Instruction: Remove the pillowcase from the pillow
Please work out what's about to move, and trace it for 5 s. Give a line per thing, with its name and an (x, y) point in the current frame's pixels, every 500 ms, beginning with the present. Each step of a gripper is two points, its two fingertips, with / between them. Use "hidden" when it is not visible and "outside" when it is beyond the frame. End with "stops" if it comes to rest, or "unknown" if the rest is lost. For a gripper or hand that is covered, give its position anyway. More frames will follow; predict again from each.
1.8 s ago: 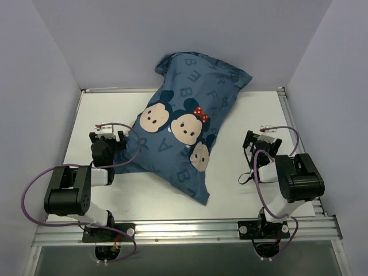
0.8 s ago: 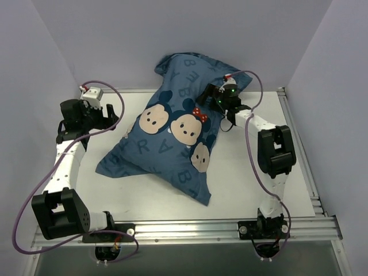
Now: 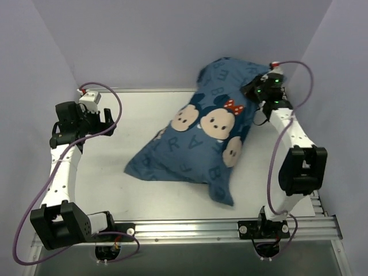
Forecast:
blue cartoon pillowcase: (208, 128) (194, 130) (185, 138) (180, 145) (179, 148) (173, 148) (165, 147) (154, 140) (132, 146) (122, 153) (121, 152)
white pillow: hidden hidden hidden (184, 145) (183, 145) (175, 136) (163, 133) (145, 130) (123, 143) (116, 152) (117, 150)
robot's left gripper: (97, 123)/(116, 125) (93, 120)/(112, 121) (70, 116)/(91, 114) (105, 126)/(123, 130) (129, 139)/(129, 139) (156, 163)/(158, 180) (139, 135)/(149, 148) (142, 149)/(142, 149) (146, 154)/(146, 154) (147, 154)/(147, 154) (140, 149)/(140, 149)
robot's right gripper: (241, 87)/(241, 88) (187, 77)/(187, 76) (143, 178)/(148, 166) (170, 138)/(186, 126) (215, 139)/(228, 140) (163, 91)/(176, 90) (205, 104)/(221, 105) (183, 131)/(183, 131) (176, 89)/(190, 89) (161, 112)/(173, 111) (185, 128)/(185, 128)

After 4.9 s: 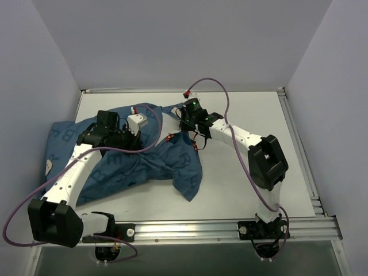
blue cartoon pillowcase: (121, 152) (127, 148) (128, 146) (128, 145) (128, 144) (128, 144) (125, 148) (120, 152) (118, 149) (118, 145) (118, 142)
white pillow: (116, 151) (120, 144) (122, 140) (122, 140) (122, 140) (124, 141) (124, 143) (122, 146) (119, 141) (117, 136) (116, 132)
robot's left gripper: (142, 149)/(142, 149) (127, 137)/(139, 149) (178, 130)/(183, 147) (186, 133)/(188, 150) (176, 129)/(183, 145) (177, 140)/(177, 141) (171, 141)/(171, 141) (160, 118)/(161, 119) (157, 104)/(157, 104) (154, 99)/(154, 99) (135, 83)/(135, 83)
robot's right gripper: (180, 124)/(180, 124) (188, 149)/(188, 149) (189, 149)/(189, 149) (194, 150)/(194, 150) (196, 145)/(196, 145) (197, 132)/(197, 132) (195, 128)/(195, 128) (192, 132)/(192, 132) (201, 121)/(216, 120) (185, 152)/(190, 149) (200, 154)/(200, 154)

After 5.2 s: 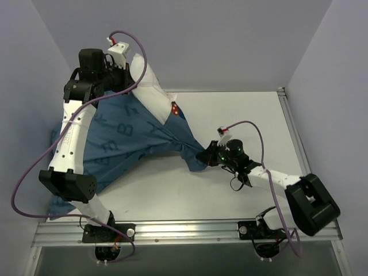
blue cartoon pillowcase: (118, 142) (143, 151) (148, 154) (147, 160) (146, 161) (142, 160) (134, 165) (135, 157) (129, 158) (115, 158) (122, 163)
white pillow: (116, 131) (145, 146) (152, 150) (151, 157) (150, 158) (146, 158) (135, 158) (131, 149) (126, 147) (121, 148) (129, 155)
robot's left gripper: (134, 83)/(134, 83) (93, 64)/(93, 64) (174, 96)/(186, 111) (207, 111)/(216, 126) (206, 123)/(213, 139) (196, 130)/(197, 130) (171, 109)/(171, 109) (142, 102)/(142, 102) (126, 103)/(126, 104) (143, 96)/(143, 96) (164, 107)/(164, 107)
robot's right gripper: (198, 156)/(198, 156) (223, 167)/(223, 167) (210, 173)/(210, 173) (204, 186)/(204, 186) (205, 189)/(205, 189) (213, 181)/(213, 181) (220, 164)/(220, 164) (218, 157)/(218, 157) (217, 161)/(217, 161) (223, 140)/(235, 143) (186, 112)/(201, 106)

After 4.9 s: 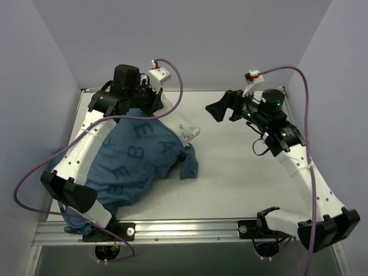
blue cartoon pillowcase: (122, 163) (122, 164) (118, 166) (118, 164) (140, 159) (166, 148) (175, 140) (170, 135) (145, 141) (140, 142) (140, 141)
white pillow: (129, 154) (129, 156) (123, 158) (124, 157) (149, 154) (175, 145) (184, 138) (182, 135) (154, 140) (148, 142) (149, 142)
robot's left gripper: (163, 106)/(163, 107) (166, 109)/(166, 109) (160, 109)/(160, 109) (155, 106)/(162, 112) (112, 119)/(128, 129) (100, 157)/(115, 166) (110, 162)/(123, 175) (107, 162)/(107, 162) (72, 149)/(72, 149) (74, 146)/(74, 146) (74, 146)/(74, 146)
robot's right gripper: (206, 108)/(221, 103) (160, 120)/(173, 115) (150, 125)/(162, 120) (153, 126)/(154, 126) (190, 140)/(191, 140) (243, 131)/(244, 132) (239, 134)/(239, 135) (240, 132)/(241, 133) (265, 120)/(265, 120) (197, 135)/(210, 134) (197, 147)/(214, 146)

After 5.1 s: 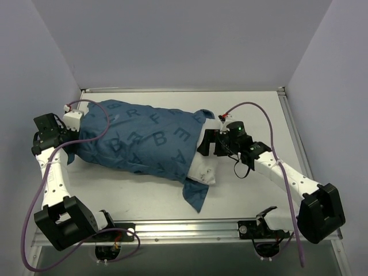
blue cartoon pillowcase: (140, 141) (139, 142) (138, 138) (140, 136) (137, 137) (138, 136) (139, 134) (139, 134) (139, 133) (140, 130) (137, 126)
white pillow: (149, 142) (145, 141) (142, 138) (149, 135) (145, 136) (146, 135) (146, 133) (147, 133) (147, 132) (147, 130) (145, 125)
robot's left gripper: (74, 146)/(74, 146) (75, 146)/(75, 146) (73, 145)/(73, 145) (60, 138)/(61, 138) (64, 133)/(64, 133) (70, 131)/(70, 131) (71, 131)/(71, 131) stops
robot's right gripper: (197, 150)/(213, 149) (181, 158)/(196, 157) (187, 151)/(188, 151) (263, 136)/(263, 136) (221, 139)/(231, 143) (199, 161)/(208, 164) (196, 156)/(203, 162) (205, 158)/(214, 165) (200, 155)/(206, 163) (199, 147)/(203, 154) (188, 138)/(195, 142)

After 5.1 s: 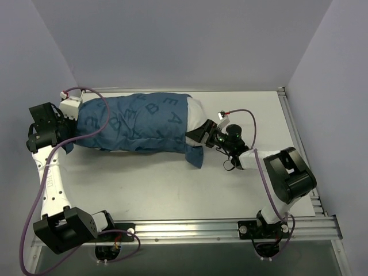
blue cartoon pillowcase: (136, 124) (138, 126) (141, 126) (142, 126) (141, 126) (149, 126) (163, 128) (156, 132) (140, 139) (136, 139) (136, 139)
white pillow: (144, 123) (145, 125) (149, 124) (150, 125) (149, 124) (158, 125) (176, 126) (172, 131) (159, 141) stops
robot's left gripper: (72, 133)/(72, 133) (73, 136)/(73, 136) (76, 138)/(76, 138) (76, 137)/(76, 138) (76, 137)/(77, 137) (87, 138)/(87, 138) (94, 142)/(94, 142) (87, 131)/(105, 141) (157, 115)/(169, 131) (192, 131)/(199, 144) (189, 134)/(189, 134)
robot's right gripper: (186, 135)/(193, 138) (195, 139)/(196, 139) (200, 139)/(206, 141) (198, 141)/(209, 142) (199, 141)/(201, 141) (226, 131)/(227, 131) (242, 129)/(243, 129) (227, 147)/(227, 147) (199, 172)/(199, 172) (197, 176)/(198, 176) (200, 175)/(200, 175)

